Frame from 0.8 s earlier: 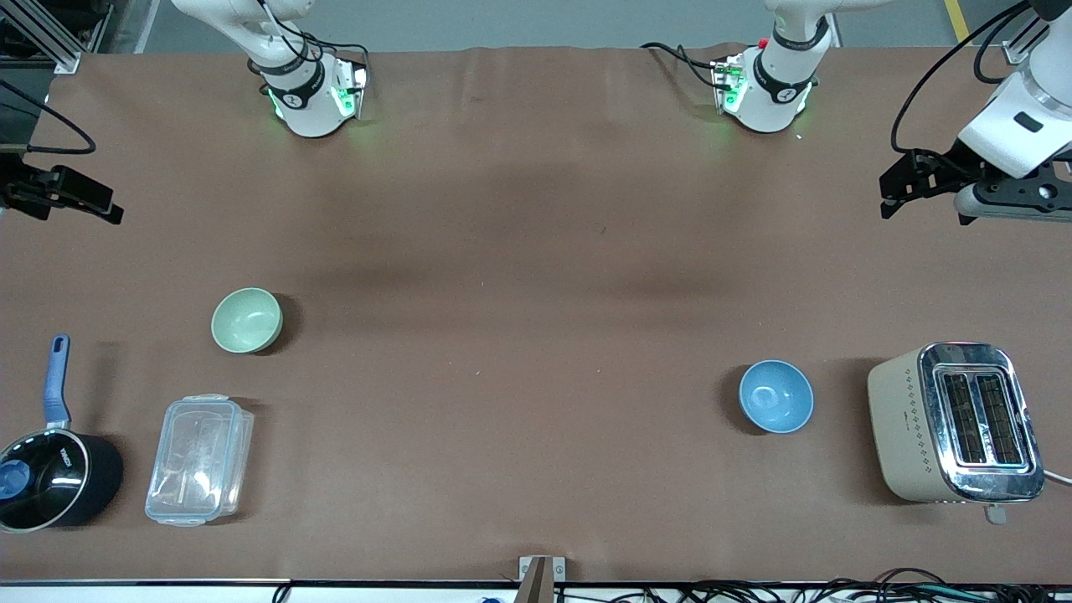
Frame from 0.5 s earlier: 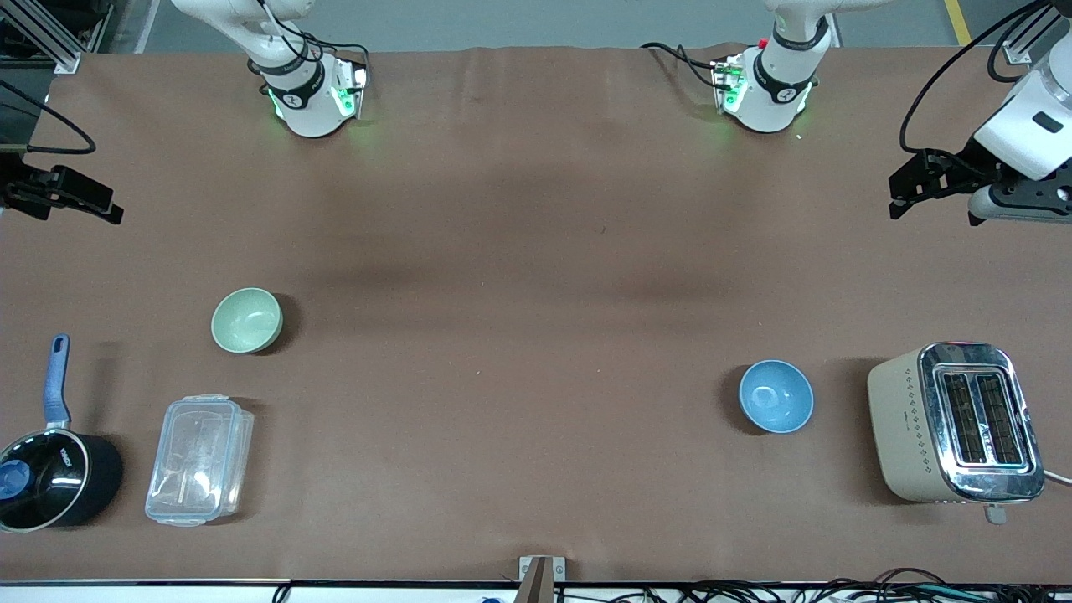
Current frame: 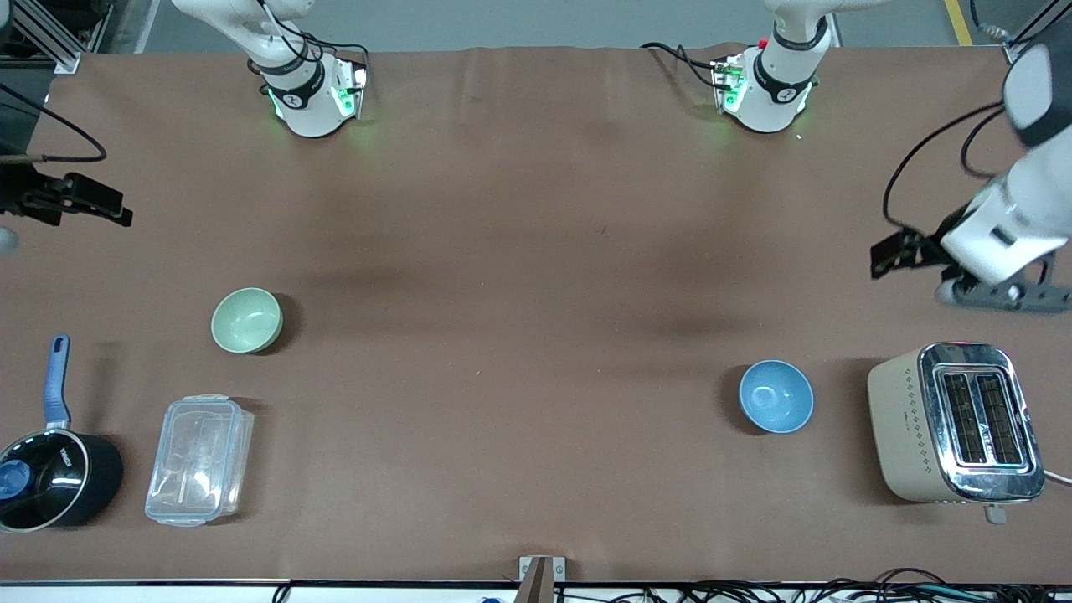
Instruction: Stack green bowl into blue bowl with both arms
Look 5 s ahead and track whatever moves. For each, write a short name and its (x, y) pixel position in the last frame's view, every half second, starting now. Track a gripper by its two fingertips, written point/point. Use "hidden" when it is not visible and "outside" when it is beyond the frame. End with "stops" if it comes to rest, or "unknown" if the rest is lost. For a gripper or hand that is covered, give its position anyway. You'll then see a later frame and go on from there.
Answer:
green bowl: (246, 320) (246, 320) (246, 320) (249, 321) (268, 308) (297, 285) (350, 297) (411, 309) (465, 298) (499, 292) (503, 294)
blue bowl: (775, 395) (775, 395) (775, 395) (773, 397) (708, 379) (605, 351) (535, 324) (503, 308) stops
robot's left gripper: (874, 275)/(939, 281) (820, 354)/(872, 358) (802, 387)/(838, 387) (795, 396)/(803, 395) (773, 400)/(775, 400) (648, 358)/(650, 357) (543, 307)/(545, 306) (521, 318)/(545, 311) (651, 342)/(703, 322) (813, 322)/(878, 315) (865, 272)/(937, 272)
robot's right gripper: (64, 220)/(129, 221) (136, 283)/(187, 283) (204, 306)/(248, 306) (217, 306)/(255, 306) (238, 308)/(245, 308) (255, 280)/(257, 280) (317, 286)/(320, 287) (371, 307)/(374, 307) (443, 287)/(445, 287) (466, 288)/(468, 289) (474, 285)/(476, 286)

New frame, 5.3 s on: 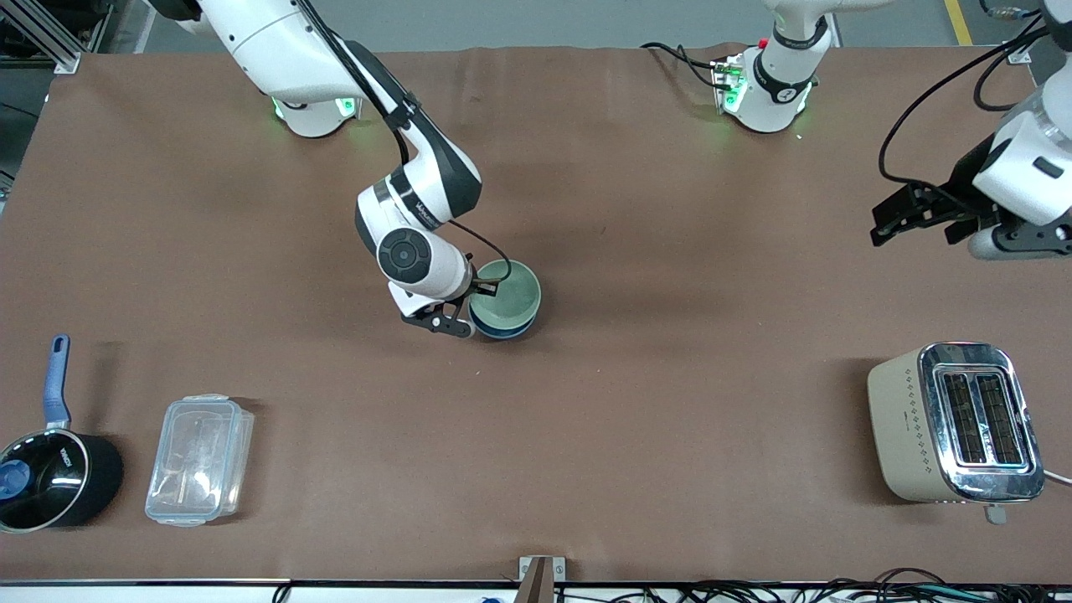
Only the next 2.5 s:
robot's left gripper: (876, 239)/(945, 237) (882, 205)/(953, 204) (881, 182)/(953, 181) (884, 179)/(958, 177) stops
robot's right gripper: (474, 286)/(477, 287) (473, 289)/(477, 290) (461, 288)/(485, 294) (278, 294)/(332, 312) (97, 265)/(161, 278) (60, 222)/(127, 228)

